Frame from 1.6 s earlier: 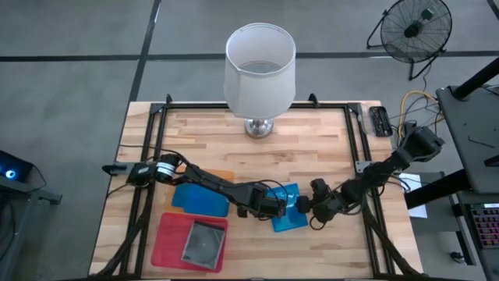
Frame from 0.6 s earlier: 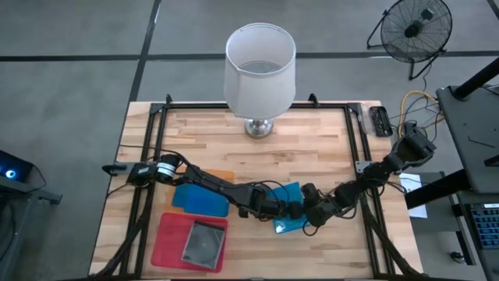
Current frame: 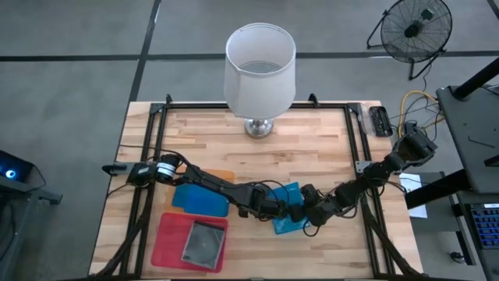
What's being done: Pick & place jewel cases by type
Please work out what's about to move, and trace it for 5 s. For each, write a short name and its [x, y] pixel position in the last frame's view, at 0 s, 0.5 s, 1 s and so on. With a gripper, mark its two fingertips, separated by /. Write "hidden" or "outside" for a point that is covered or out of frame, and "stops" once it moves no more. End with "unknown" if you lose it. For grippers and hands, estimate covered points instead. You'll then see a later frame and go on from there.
blue translucent disc case: [288, 208] [294, 209] [300, 210] [292, 210] [274, 209] [263, 206] [259, 207] [257, 209] [250, 201] [240, 187] [228, 176]
robot's left gripper: [270, 212]/[270, 212] [272, 208]/[272, 208] [285, 197]/[285, 197] [276, 201]/[276, 202] [248, 196]/[247, 209] [237, 192]/[236, 206] [236, 184]/[235, 198] [236, 198]/[234, 206] [235, 200]/[235, 201] [224, 188]/[224, 189] [203, 171]/[203, 172]
robot's right gripper: [288, 212]/[292, 210] [292, 212]/[293, 211] [301, 209]/[301, 209] [304, 216]/[304, 216] [284, 213]/[284, 213] [266, 211]/[267, 211] [263, 213]/[263, 212] [263, 213]/[263, 212] [263, 212]/[263, 210] [266, 199]/[269, 184] [272, 190]/[277, 173]

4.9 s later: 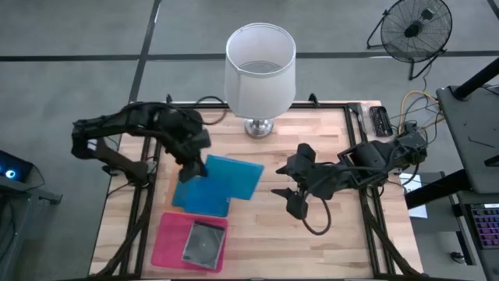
blue translucent disc case: [232, 176] [214, 175] [196, 173] [191, 176] [203, 183] [215, 197] [230, 203] [232, 203] [232, 206] [249, 196] [259, 198]
robot's left gripper: [208, 174]/[208, 174] [188, 174]/[188, 174] [178, 180]/[178, 180] [172, 175]/[172, 175] [190, 175]/[190, 175] [196, 198]/[197, 198] [209, 202]/[209, 203] [212, 204]/[213, 205] [211, 205]/[212, 207] [192, 190]/[198, 200] [200, 181]/[206, 192]
robot's right gripper: [272, 190]/[276, 173] [272, 191]/[277, 174] [272, 192]/[277, 176] [262, 183]/[271, 170] [253, 192]/[255, 176] [249, 198]/[249, 181] [241, 198]/[241, 182] [240, 202]/[240, 190] [241, 200]/[241, 199] [257, 194]/[257, 193] [267, 186]/[267, 185]

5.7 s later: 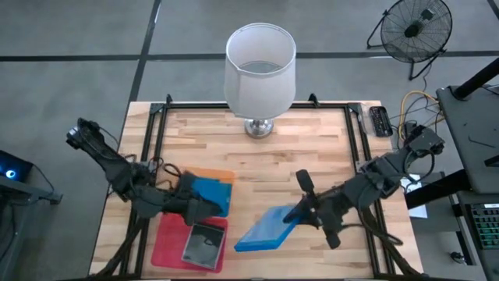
blue translucent disc case: [267, 229] [264, 222] [255, 216] [250, 213] [243, 211] [242, 203] [240, 186] [223, 175] [218, 164] [229, 151] [234, 150]
robot's left gripper: [219, 204]/[222, 208] [229, 216]/[227, 210] [233, 210]/[230, 203] [235, 210]/[233, 204] [235, 213]/[233, 209] [234, 209]/[234, 208] [236, 188]/[236, 188] [215, 187]/[215, 187] [212, 182]/[212, 182] [227, 165]/[227, 165] [237, 156]/[237, 156]
robot's right gripper: [284, 221]/[283, 221] [278, 218]/[278, 218] [268, 213]/[268, 212] [265, 208]/[265, 208] [257, 209]/[257, 208] [259, 198]/[257, 195] [283, 160]/[285, 151] [297, 154]/[300, 144] [285, 167]/[288, 157] [279, 172]/[283, 162] [285, 171]/[288, 162]

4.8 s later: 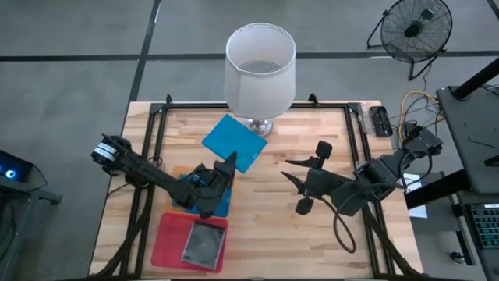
blue translucent disc case: [235, 143] [233, 160] [223, 177] [213, 187] [215, 187] [215, 186] [216, 186] [218, 186] [230, 187] [265, 203] [272, 226]
robot's left gripper: [235, 153]/[235, 152] [234, 169]/[234, 169] [215, 193]/[215, 194] [209, 200]/[209, 200] [208, 199]/[208, 200] [209, 199]/[210, 199] [211, 197]/[211, 197] [211, 194]/[211, 195] [210, 194]/[211, 196] [212, 196]/[212, 206] [222, 198]/[219, 208]
robot's right gripper: [282, 171]/[285, 162] [277, 184]/[281, 174] [260, 182]/[263, 178] [235, 197]/[238, 192] [250, 186]/[254, 182] [243, 196]/[245, 191] [238, 200]/[239, 196] [238, 203]/[238, 202] [250, 207]/[250, 206] [291, 212]/[291, 211] [298, 229]/[298, 228]

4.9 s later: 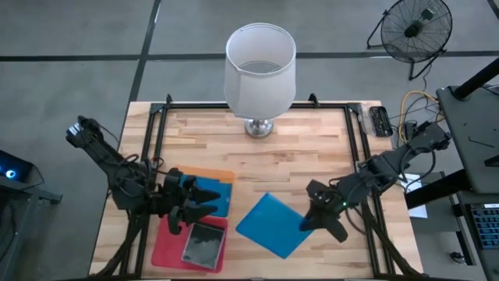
blue translucent disc case: [275, 225] [257, 232] [252, 235] [246, 236] [242, 232] [240, 227] [229, 203] [216, 189] [206, 188] [206, 193] [211, 196]
robot's left gripper: [220, 196]/[218, 207] [224, 206]/[223, 216] [224, 221]/[222, 232] [222, 220]/[220, 230] [226, 224]/[224, 232] [225, 226]/[225, 226] [215, 198]/[216, 198] [200, 182]/[201, 182] [190, 182]/[190, 182] [191, 189]/[191, 189] [199, 194]/[199, 194]
robot's right gripper: [300, 229]/[300, 228] [282, 234]/[282, 233] [265, 237]/[265, 236] [270, 236]/[269, 235] [267, 232]/[267, 231] [271, 233]/[269, 227] [312, 214]/[306, 201] [326, 217]/[319, 202] [314, 228]/[309, 213] stops

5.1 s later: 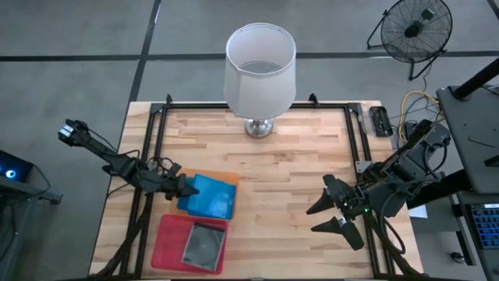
robot's left gripper: [199, 194]/[200, 194] [196, 195]/[202, 192] [187, 192]/[195, 190] [195, 184]/[202, 183] [205, 171]/[210, 175] [205, 182]/[202, 197] [194, 182]/[188, 197] [187, 170]/[181, 180] [188, 170]/[184, 184] [193, 175]/[190, 188] [193, 175]/[191, 188]
robot's right gripper: [311, 229]/[307, 214] [311, 229]/[307, 214] [312, 229]/[307, 213] [312, 228]/[308, 213] [310, 228]/[305, 212] [322, 234]/[312, 215] [319, 218]/[311, 202] [314, 208]/[309, 193] [321, 204]/[315, 190] [314, 191]/[311, 178] [314, 187]/[312, 175]

